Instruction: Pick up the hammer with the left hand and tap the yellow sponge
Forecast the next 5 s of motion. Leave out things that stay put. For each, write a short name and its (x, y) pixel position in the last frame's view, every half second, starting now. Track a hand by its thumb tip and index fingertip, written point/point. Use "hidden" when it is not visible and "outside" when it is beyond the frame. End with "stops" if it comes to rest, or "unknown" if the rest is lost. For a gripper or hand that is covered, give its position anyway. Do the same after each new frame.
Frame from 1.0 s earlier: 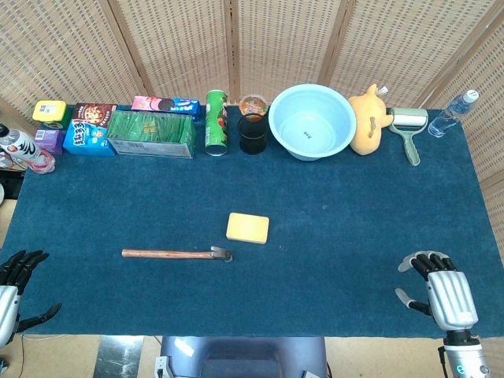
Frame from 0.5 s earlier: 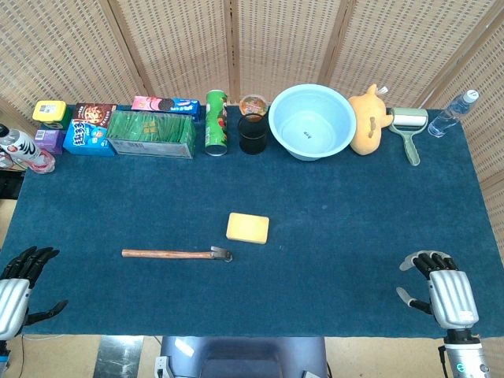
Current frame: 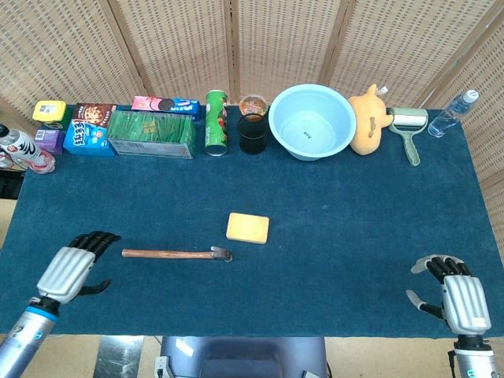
wooden-handled claw hammer: (180, 254) (180, 254) (180, 254) (180, 254) (180, 254) (181, 254) (178, 255) (172, 249) (153, 239) (141, 225) (161, 222)
left robot hand: (110, 281)/(121, 237) (162, 272)/(176, 239) (185, 267)/(199, 240) (190, 264)/(202, 241) (192, 261)/(202, 241) (194, 261)/(204, 245) (196, 261)/(205, 249) (190, 260)/(199, 250) (171, 250)/(180, 242) (162, 234)/(170, 227) (181, 232)/(189, 223)
right robot hand: (407, 291)/(412, 271) (417, 294)/(423, 274) (425, 296)/(432, 276) (429, 296)/(437, 276) (432, 297)/(440, 277) (435, 299)/(443, 280) (438, 300)/(446, 281) (437, 300)/(446, 281) (432, 300)/(440, 280) stops

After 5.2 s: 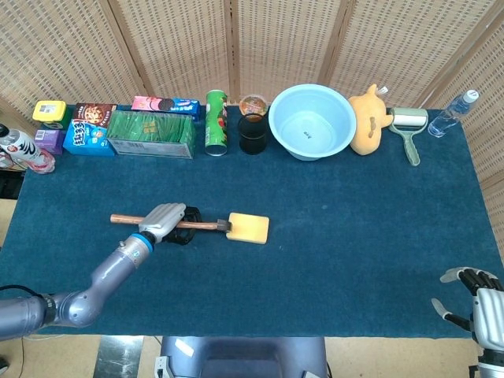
wooden-handled claw hammer: (172, 224) (183, 219) (184, 212) (180, 214) (180, 222) (178, 223) (152, 217) (114, 218) (133, 220) (161, 228) (170, 239)
left robot hand: (191, 235)/(199, 224) (202, 229)/(209, 220) (205, 222)/(212, 212) (200, 223)/(206, 212) (204, 231)/(211, 221) (201, 232)/(208, 221) (176, 224)/(181, 213) (141, 222)/(146, 211) (157, 224)/(163, 213) (186, 237)/(195, 212) (186, 247)/(191, 196)

